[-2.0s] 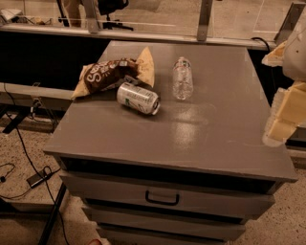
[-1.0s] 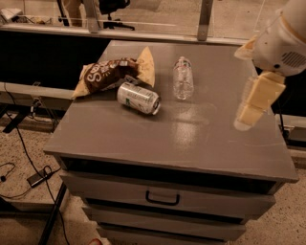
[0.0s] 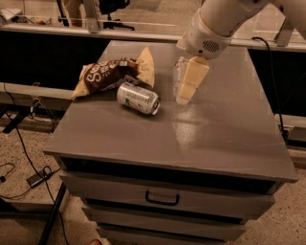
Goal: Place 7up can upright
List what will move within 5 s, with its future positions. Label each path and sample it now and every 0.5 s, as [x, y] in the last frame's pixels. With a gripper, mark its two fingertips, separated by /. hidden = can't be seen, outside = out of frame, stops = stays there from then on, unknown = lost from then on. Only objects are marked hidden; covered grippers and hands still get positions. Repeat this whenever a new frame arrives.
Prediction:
silver 7up can: [139, 99] [139, 99] [139, 99] [139, 99] [139, 99] [137, 99] [132, 99] [136, 96] [145, 90] [150, 85] [159, 85]
robot gripper: [182, 101]/[177, 45] [165, 114]/[169, 55] [146, 123]/[157, 65] [136, 125]/[153, 73] [131, 128]/[154, 81] [130, 123]/[150, 88] [135, 115]/[147, 95] [139, 112]/[152, 92] [150, 105]/[162, 85] [160, 99]/[169, 76] [173, 97]/[177, 73]

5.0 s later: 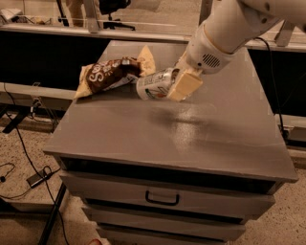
silver 7up can: [159, 85] [170, 87] [182, 89] [187, 91] [193, 94] [192, 102] [189, 112] [186, 113] [182, 113] [180, 109] [177, 105]
robot gripper: [173, 97]/[177, 73] [187, 96]/[186, 72] [201, 96]/[196, 70] [204, 97]/[197, 72] [210, 99]/[202, 74] [211, 108]/[203, 82] [209, 117]/[199, 89] [205, 117]/[194, 89] [200, 118]/[189, 89] [198, 113]/[187, 85] [195, 109]/[184, 82]

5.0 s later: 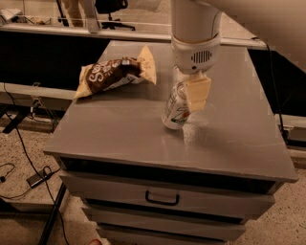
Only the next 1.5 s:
silver 7up can: [177, 105] [179, 112] [178, 114] [176, 113]
robot gripper: [195, 109]/[184, 82] [197, 117]/[183, 87] [201, 124]/[180, 83] [205, 129]/[179, 78]

